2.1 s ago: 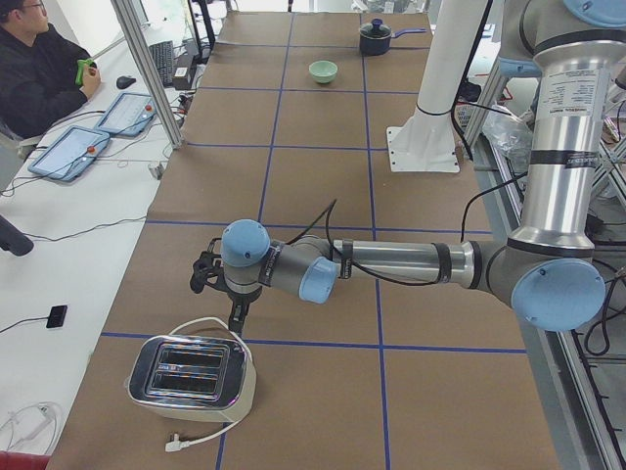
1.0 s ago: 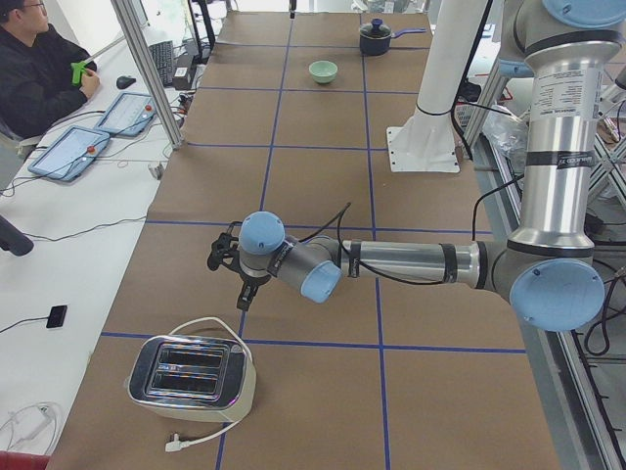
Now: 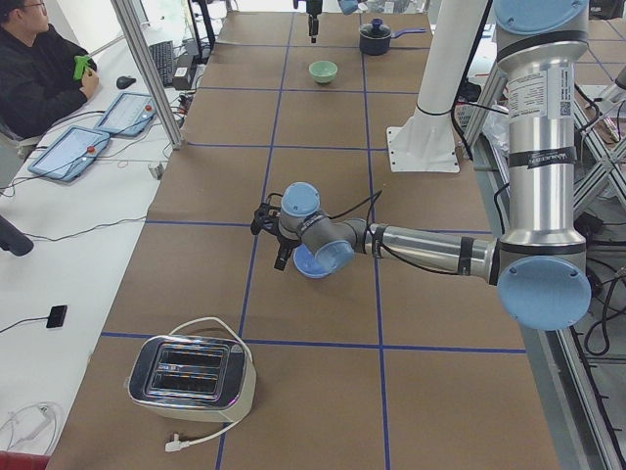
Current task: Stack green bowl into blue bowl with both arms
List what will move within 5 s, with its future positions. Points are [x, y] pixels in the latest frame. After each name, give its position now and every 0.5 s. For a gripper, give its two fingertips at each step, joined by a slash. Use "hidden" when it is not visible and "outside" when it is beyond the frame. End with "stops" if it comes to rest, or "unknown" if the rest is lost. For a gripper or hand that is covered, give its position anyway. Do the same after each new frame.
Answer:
blue bowl: [314, 261] [314, 261] [314, 261] [314, 261] [314, 261] [314, 261] [312, 246] [311, 220] [309, 204] [304, 193] [301, 172]
robot's left gripper: [281, 265]/[291, 240] [294, 274]/[303, 249] [299, 281]/[308, 257] [303, 284]/[312, 261] [305, 284]/[310, 269] [306, 277]/[308, 274] [308, 268]/[309, 266] [308, 236]/[308, 234] [304, 218]/[305, 217] [301, 210]/[301, 209] [294, 184]/[294, 183]
robot's right gripper: [313, 45]/[311, 39] [325, 51]/[321, 44] [324, 56]/[321, 48] [324, 59]/[320, 51] [324, 59]/[320, 51] [324, 59]/[320, 51] [324, 59]/[320, 51] [323, 65]/[319, 57] [320, 69]/[317, 62] [318, 69]/[318, 69] [312, 71]/[312, 71]

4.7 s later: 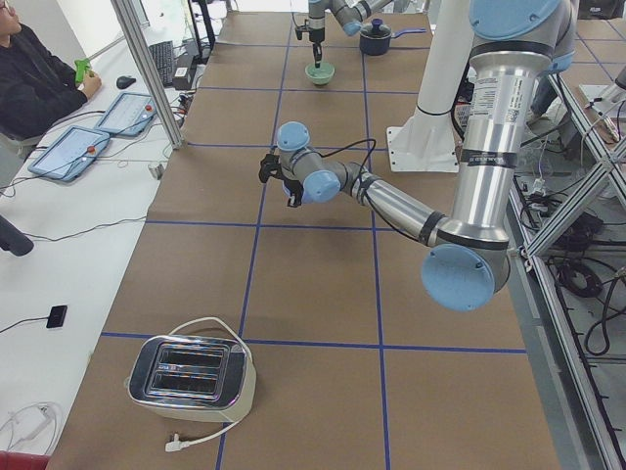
green bowl: [320, 72] [307, 72] [295, 70] [285, 67] [280, 66] [279, 66] [278, 67] [284, 83] [291, 100] [301, 116] [310, 126]
blue bowl: [302, 189] [300, 164] [300, 146] [305, 141] [309, 141] stops
robot's left gripper: [298, 204]/[298, 202] [295, 174]/[296, 173] [299, 159]/[299, 158] [303, 154]/[303, 153] [307, 155]/[307, 154] [308, 154]/[308, 153] [305, 156]/[309, 143] [287, 156]/[294, 137] [258, 179]/[269, 158] [239, 225]/[255, 202] [234, 246]/[249, 219]
robot's right gripper: [317, 69]/[317, 69] [308, 71]/[308, 71] [291, 68]/[291, 67] [282, 63]/[282, 62] [279, 63]/[279, 62] [279, 63]/[279, 63] [278, 63]/[278, 63] [278, 71]/[278, 71] [287, 92]/[287, 92] [302, 113]/[302, 112] [312, 122]/[312, 122]

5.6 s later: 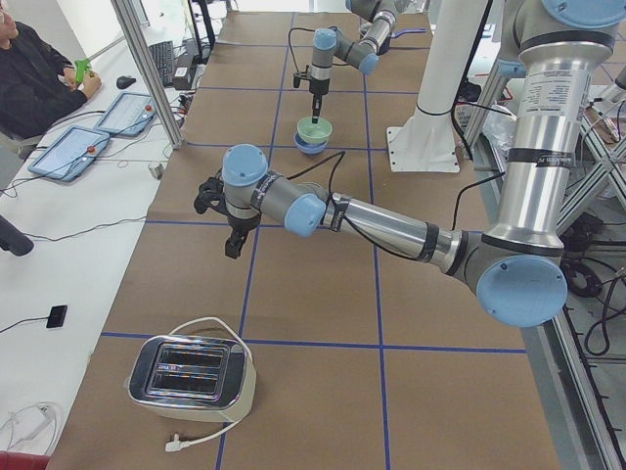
robot's left gripper: [236, 254]/[251, 226] [237, 254]/[251, 226] [238, 256]/[252, 228] [238, 256]/[253, 228] [239, 257]/[253, 228] [239, 256]/[253, 228] [239, 256]/[253, 228] [238, 258]/[252, 229] [233, 276]/[250, 246] [231, 305]/[250, 273] [231, 324]/[248, 290]
robot's right gripper: [314, 125]/[314, 124] [313, 126]/[313, 125] [313, 127]/[313, 126] [312, 127]/[312, 126] [311, 128]/[311, 127] [307, 129]/[307, 127] [304, 127]/[304, 120] [285, 101]/[285, 93] [268, 56]/[267, 48] [274, 22]/[272, 14] [284, 9]/[283, 3]

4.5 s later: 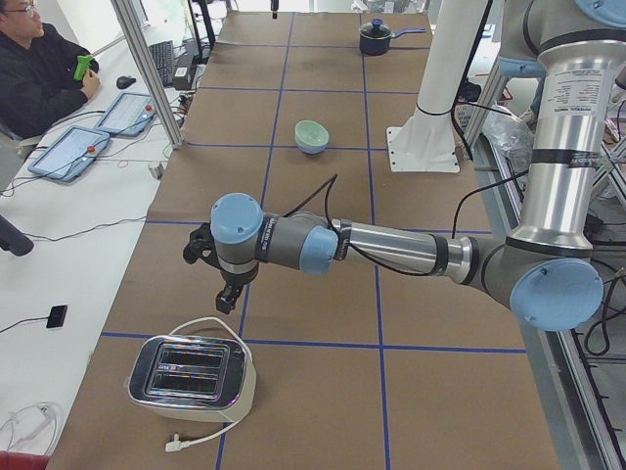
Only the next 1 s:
robot's left gripper: [231, 306]/[250, 274] [231, 324]/[248, 290] [231, 324]/[247, 290]
robot's right gripper: [275, 21]/[273, 14] [284, 9]/[283, 2] [285, 5]/outside

